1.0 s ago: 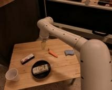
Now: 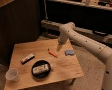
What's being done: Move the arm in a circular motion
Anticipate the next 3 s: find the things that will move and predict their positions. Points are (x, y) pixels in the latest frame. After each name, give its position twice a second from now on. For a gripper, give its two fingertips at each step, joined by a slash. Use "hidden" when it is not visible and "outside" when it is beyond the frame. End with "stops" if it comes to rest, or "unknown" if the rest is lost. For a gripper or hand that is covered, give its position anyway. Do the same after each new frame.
robot's right gripper: (60, 44)/(58, 52) (57, 53)/(54, 62) (52, 58)/(50, 68) (40, 55)/(41, 65) (39, 49)/(40, 59) (49, 42)/(49, 51) (59, 42)/(58, 51)

